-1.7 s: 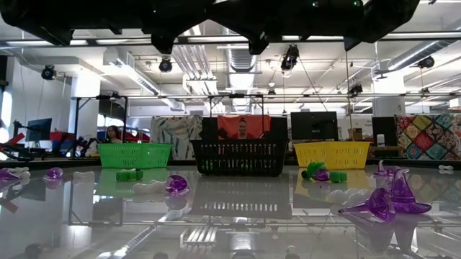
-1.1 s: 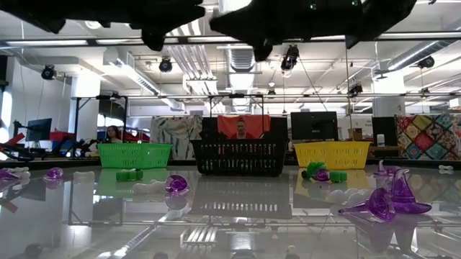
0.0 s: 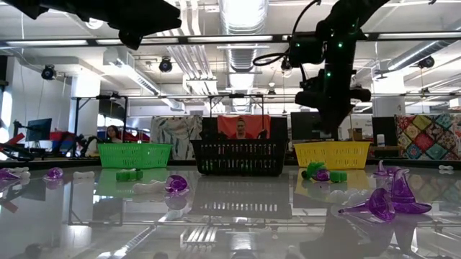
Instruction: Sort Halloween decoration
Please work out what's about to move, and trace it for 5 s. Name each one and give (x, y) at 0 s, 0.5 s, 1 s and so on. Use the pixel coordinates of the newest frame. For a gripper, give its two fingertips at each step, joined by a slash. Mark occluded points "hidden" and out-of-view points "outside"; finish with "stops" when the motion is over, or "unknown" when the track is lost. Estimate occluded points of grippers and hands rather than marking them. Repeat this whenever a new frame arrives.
white toy bone: (84, 175) (84, 175) (84, 175) (84, 175) (84, 174) (105, 150) hidden hidden hidden hidden hidden
robot's left gripper: (180, 23)/(178, 16) (163, 68)/(161, 64) (101, 132)/(98, 129) (82, 168)/(78, 169) (84, 179)/(81, 180) (99, 164)/(99, 164) (161, 62)/(161, 62) outside outside outside outside
robot's right gripper: (328, 134)/(331, 133) (313, 124)/(321, 123) (304, 119)/(312, 119) (302, 119)/(310, 119) (301, 118)/(309, 118) (301, 113)/(308, 113) (264, 77)/(268, 79) (219, 12)/(221, 14) outside/(197, 7) outside outside

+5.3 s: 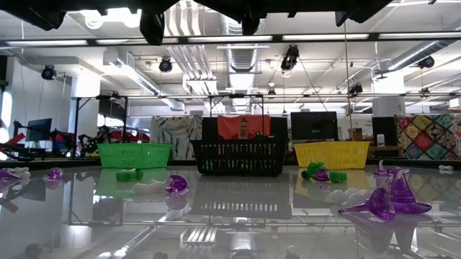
robot's left gripper: outside outside (202, 4)/(202, 0) (201, 7)/outside (197, 16)/(196, 8) (192, 17)/(191, 14) (150, 78)/(151, 76) (113, 135)/(115, 134) (117, 139)/(120, 139) (112, 157)/(114, 161) (116, 165)/(117, 170)
robot's right gripper: outside outside/(192, 1) (192, 3)/(192, 4) (192, 5)/(192, 5) (193, 4)/(193, 4) (194, 13)/(195, 13) (197, 27)/(197, 28) stops

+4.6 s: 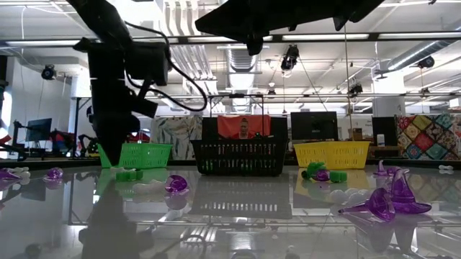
white toy bone: (117, 169) hidden hidden hidden (168, 85) (183, 47) (183, 38) (187, 15) (186, 2) hidden hidden
robot's left gripper: (111, 160)/(113, 164) (115, 167)/(117, 171) (115, 171)/(115, 171) (131, 147)/(131, 147) (175, 80)/(175, 80) (184, 45)/(184, 45) (184, 41)/(184, 41) (189, 15)/(189, 15) outside outside outside
robot's right gripper: (197, 26)/(197, 26) (197, 26)/(197, 26) (197, 28)/(197, 28) (199, 37)/(199, 37) (204, 53)/(204, 53) (203, 51)/(203, 51) (198, 37)/(199, 40) (196, 30)/(199, 33) (196, 5)/(201, 4) outside (195, 0)/outside

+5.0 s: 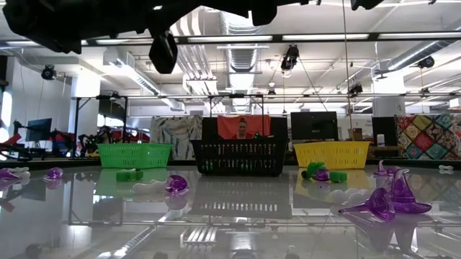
robot's left gripper: outside outside outside (207, 9)/outside (205, 8)/outside (206, 19)/outside (200, 43)/(198, 28) (194, 34)/(191, 19) (183, 67)/(180, 53) (145, 136)/(149, 130) (137, 165)/(142, 166)
robot's right gripper: (195, 0)/outside (196, 4)/(200, 0) (197, 5)/(199, 3) (198, 6)/(199, 4) (200, 9)/(200, 9) (203, 13)/(203, 13) (247, 73)/(247, 73) (324, 137)/(326, 136) (313, 129)/(319, 128) (300, 107)/(305, 108) (299, 109)/(305, 110)

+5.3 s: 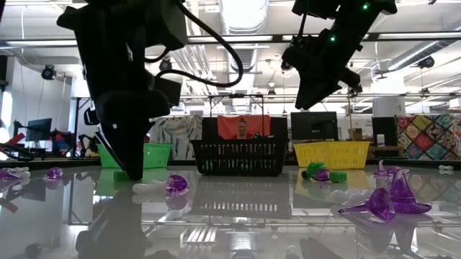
green toy figure: (128, 176) (146, 137) hidden hidden hidden hidden hidden hidden hidden hidden hidden
purple witch hat: (381, 169) (381, 169) (381, 169) (381, 169) (381, 169) (381, 169) (381, 169) (381, 169) (373, 159) (363, 147) (354, 135)
robot's left gripper: (131, 178)/(135, 181) (136, 163)/(136, 163) (227, 54)/(227, 54) (235, 111)/(237, 111) (233, 106)/(235, 104) (205, 23)/(203, 12) (180, 7)/outside (185, 5)/outside (187, 9)/(185, 1) (187, 9)/(185, 1) (169, 1)/outside
robot's right gripper: (298, 108)/(304, 109) (298, 108)/(304, 109) (297, 106)/(302, 107) (300, 93)/(304, 96) (309, 84)/(313, 89) (347, 96)/(353, 101) (380, 116)/(387, 117) (374, 139)/(382, 141) (378, 164)/(386, 164) (377, 167)/(378, 167) (351, 131)/(351, 131)

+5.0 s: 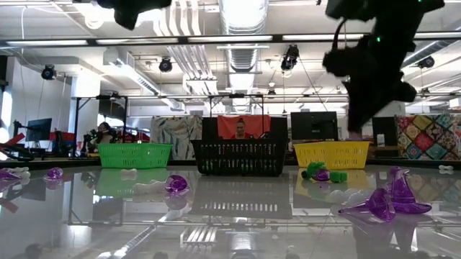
purple witch hat: (354, 135) (291, 94) (208, 83) (175, 103) hidden hidden hidden hidden hidden hidden hidden
robot's left gripper: (169, 1)/outside (152, 4)/outside outside outside (141, 0)/outside (139, 18)/(138, 12) (130, 85)/(126, 80) (116, 140)/(109, 141) (127, 164)/(123, 167) (126, 175)/(123, 178) (122, 173)/(122, 173)
robot's right gripper: (351, 131)/(351, 131) (287, 86)/(287, 86) (206, 82)/(207, 82) (169, 102)/(169, 102) (146, 119)/(151, 121) (167, 106)/(174, 107) (219, 70)/(223, 74) (252, 64)/(255, 67) stops

